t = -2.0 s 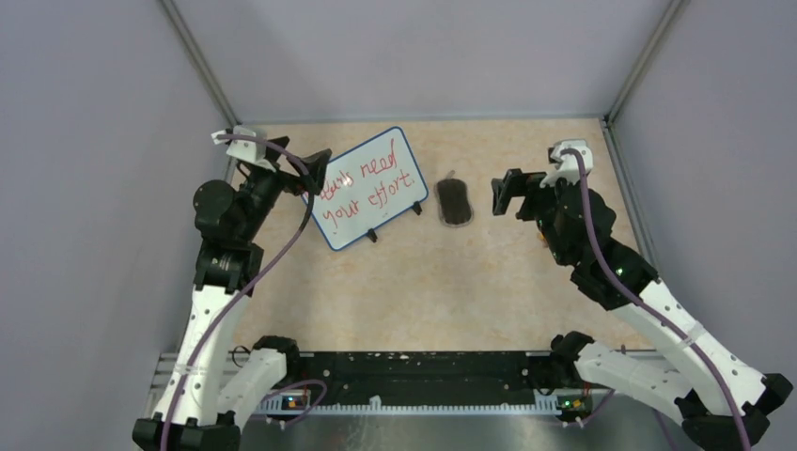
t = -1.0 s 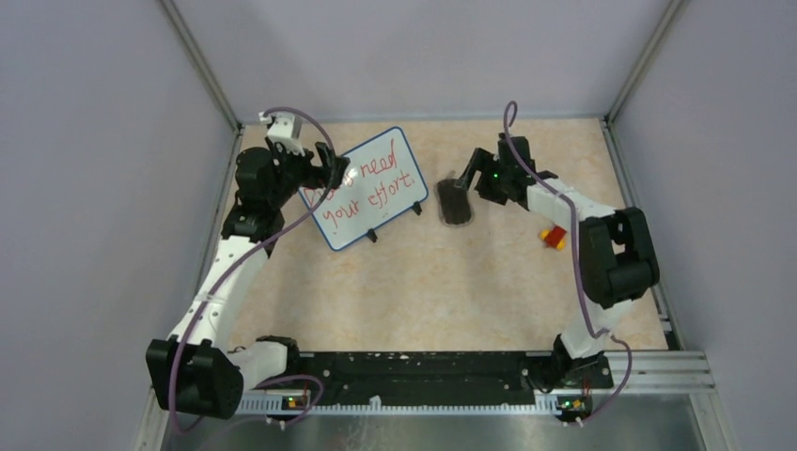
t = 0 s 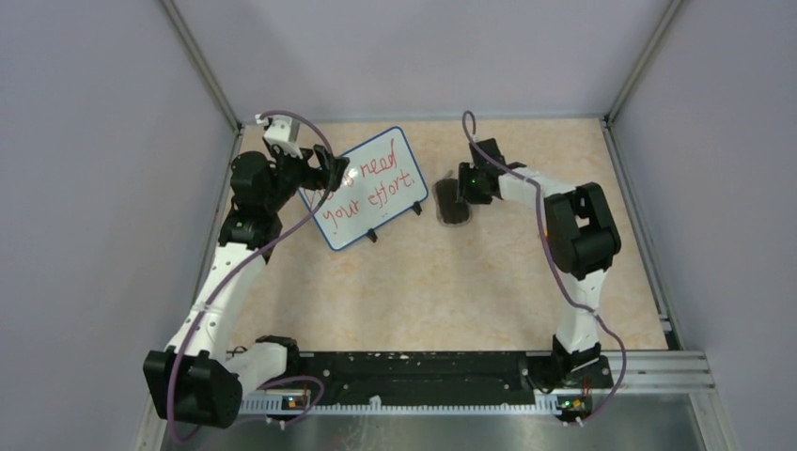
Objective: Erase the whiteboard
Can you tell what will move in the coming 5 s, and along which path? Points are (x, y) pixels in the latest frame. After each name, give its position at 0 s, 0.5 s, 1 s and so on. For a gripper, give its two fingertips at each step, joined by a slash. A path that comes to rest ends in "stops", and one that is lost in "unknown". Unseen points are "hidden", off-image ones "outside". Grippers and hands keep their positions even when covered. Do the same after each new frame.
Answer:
grey and black eraser pad: (452, 201) (464, 215) (483, 242) (474, 258) (480, 268) (481, 269) (481, 269) (479, 268) (469, 257) (449, 241) (413, 199)
robot's left gripper: (314, 150)/(346, 157) (312, 149)/(346, 157) (303, 146)/(338, 153) (277, 148)/(317, 149) (281, 149)/(320, 151) (297, 155)/(332, 155) (279, 191)/(307, 181) (285, 193)/(310, 185) (287, 188)/(313, 180) (294, 155)/(317, 146) (327, 162)/(345, 159)
robot's right gripper: (459, 200)/(471, 202) (475, 212)/(476, 212) (498, 235)/(499, 235) (479, 257)/(479, 256) (415, 283)/(438, 263) (443, 256)/(463, 250) (461, 259)/(482, 253) (459, 256)/(476, 250) (462, 246)/(463, 246) (440, 231)/(441, 230) (403, 182)/(404, 182)

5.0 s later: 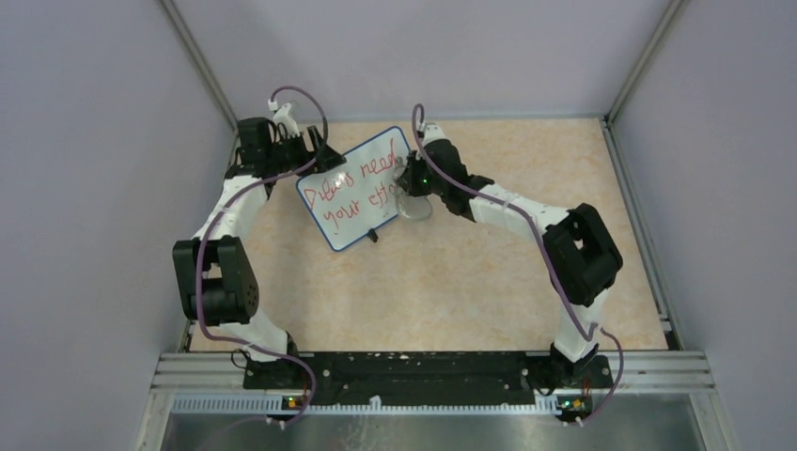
grey and black eraser pad: (410, 196) (392, 178) (375, 187) (390, 208) (382, 188) (382, 189) (405, 227) (391, 216) (377, 220) (396, 224) (375, 188)
robot's right gripper: (401, 180)/(402, 180) (380, 164)/(382, 164) (360, 172)/(361, 172) (387, 188)/(388, 188) (380, 178)/(381, 178) (358, 163)/(359, 162) (396, 211)/(397, 211) (373, 188)/(374, 188) (373, 204)/(374, 204) (395, 211)/(396, 211) (361, 164)/(362, 164)

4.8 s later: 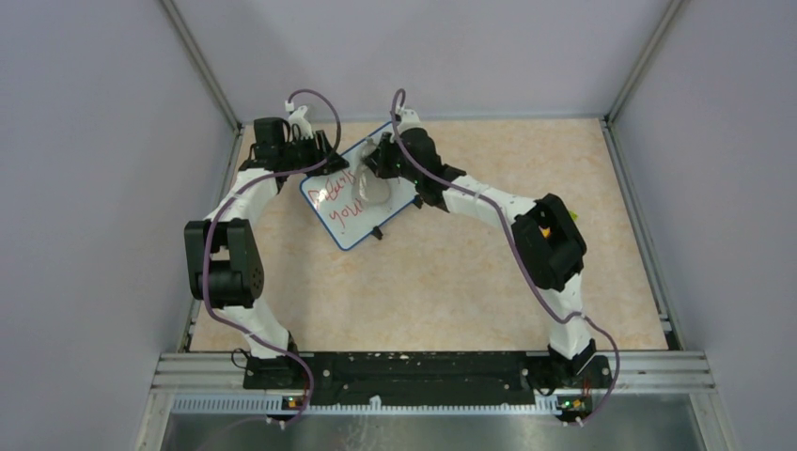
grey and black eraser pad: (371, 179) (382, 205) (406, 219) (386, 187) (380, 175) (389, 181) (380, 166) (396, 179) (407, 180) (390, 152) (412, 182)
robot's right gripper: (365, 161)/(366, 161) (379, 185)/(380, 185) (400, 201)/(401, 201) (372, 145)/(374, 145) (372, 153)/(373, 153) (397, 181)/(398, 181) (371, 139)/(372, 139) (392, 163)/(393, 163) (405, 166)/(406, 166) (384, 127)/(385, 127) (411, 170)/(412, 171)

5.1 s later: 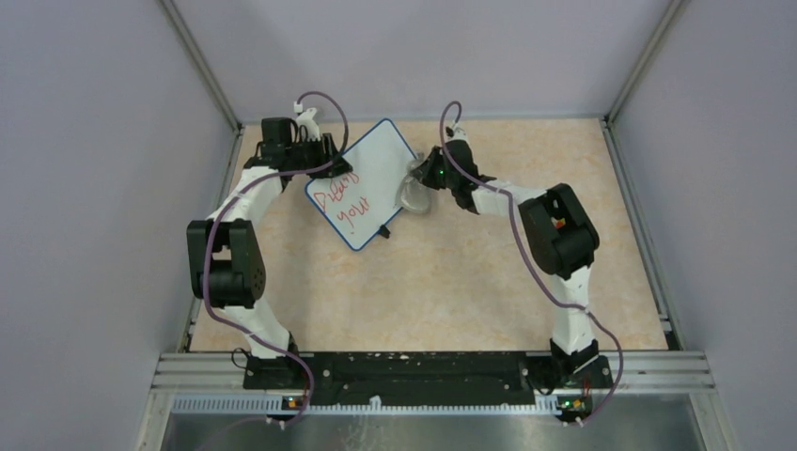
grey and black eraser pad: (416, 188) (402, 151) (416, 179) (416, 199) (386, 202) (346, 215) (339, 221) (334, 212) (347, 225) (373, 245) (340, 198)
robot's left gripper: (341, 168)/(351, 168) (342, 169)/(352, 169) (342, 168)/(352, 168) (343, 171)/(361, 170) (308, 173)/(328, 167) (304, 186)/(315, 183) (309, 185)/(315, 184) (311, 184)/(312, 184) stops
robot's right gripper: (414, 172)/(415, 173) (399, 135)/(400, 135) (414, 166)/(415, 166) (420, 182)/(421, 182) (379, 190)/(380, 189) (331, 202)/(332, 202) (324, 205)/(325, 205) (318, 197)/(319, 197) (332, 207)/(333, 206) (363, 225)/(364, 225) (330, 178)/(332, 178)

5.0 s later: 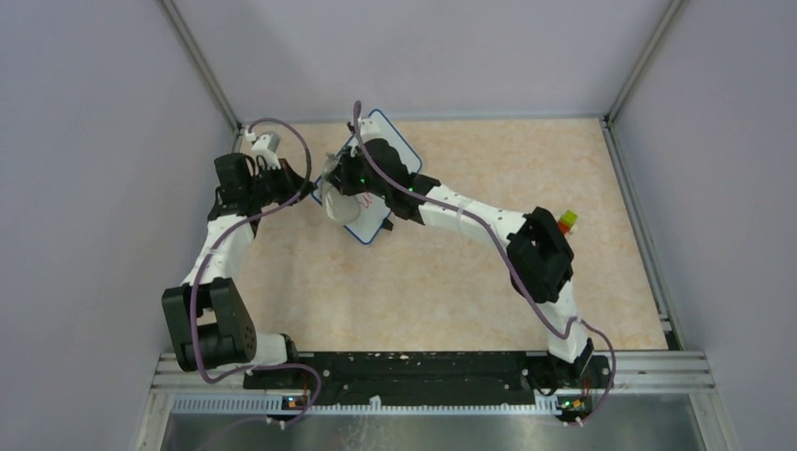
grey and black eraser pad: (339, 197) (355, 210) (381, 235) (351, 194) (358, 195) (388, 217) (352, 173) (359, 189) (390, 210) (341, 198) (355, 181)
robot's right gripper: (330, 177)/(331, 177) (347, 194)/(348, 194) (371, 217)/(372, 217) (336, 160)/(337, 160) (355, 184)/(356, 184) (383, 203)/(384, 203) (343, 152)/(344, 152) (354, 171)/(355, 172) (392, 200)/(393, 200) (326, 171)/(327, 171) (348, 164)/(349, 164)

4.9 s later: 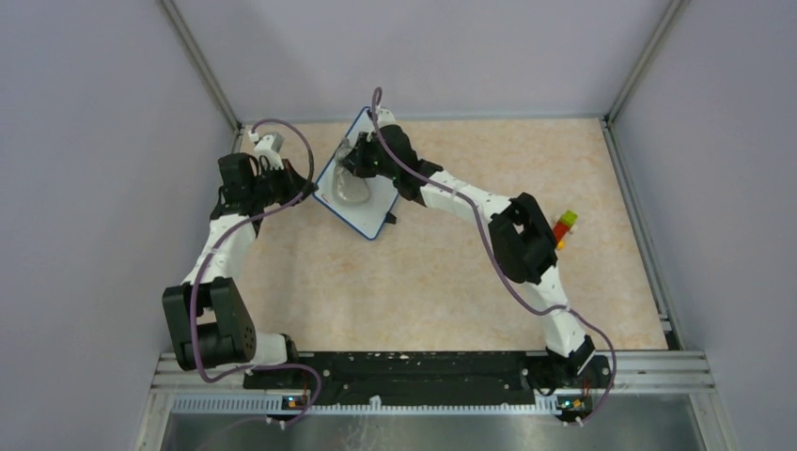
grey and black eraser pad: (349, 178) (389, 204) (355, 209) (337, 214) (333, 210) (341, 212) (364, 213) (339, 195) (333, 202) (364, 231) (353, 211)
robot's right gripper: (344, 162)/(344, 162) (387, 189)/(388, 189) (339, 192)/(340, 192) (327, 200)/(328, 199) (324, 195)/(325, 195) (333, 200)/(334, 200) (357, 207)/(359, 207) (328, 180)/(329, 180) (326, 190)/(327, 190) (358, 217)/(359, 217) (344, 198)/(345, 197)

